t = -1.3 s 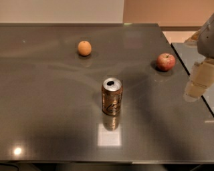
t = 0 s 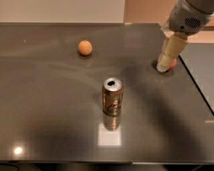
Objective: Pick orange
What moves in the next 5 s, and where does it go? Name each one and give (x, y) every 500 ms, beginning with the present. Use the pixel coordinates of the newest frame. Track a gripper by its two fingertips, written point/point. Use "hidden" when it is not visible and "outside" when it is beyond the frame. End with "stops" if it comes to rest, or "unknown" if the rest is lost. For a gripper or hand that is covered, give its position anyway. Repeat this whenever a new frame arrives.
robot gripper: (161, 70)/(162, 29) (140, 59)/(147, 26) (123, 54)/(131, 29) (109, 54)/(117, 33) (98, 54)/(108, 36) (90, 55)/(99, 39) (85, 55)/(93, 41) (80, 56)/(88, 43) (78, 56)/(85, 43) (79, 53)/(84, 45) (81, 51)/(84, 43)

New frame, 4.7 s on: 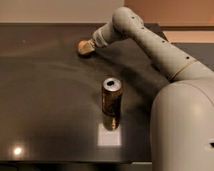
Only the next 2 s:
orange: (85, 48) (86, 45) (87, 40) (89, 32) (91, 21)
robot gripper: (80, 52)/(83, 45) (81, 49)/(84, 42) (83, 45)/(85, 37) (85, 37)/(87, 29) (86, 26)/(89, 19)

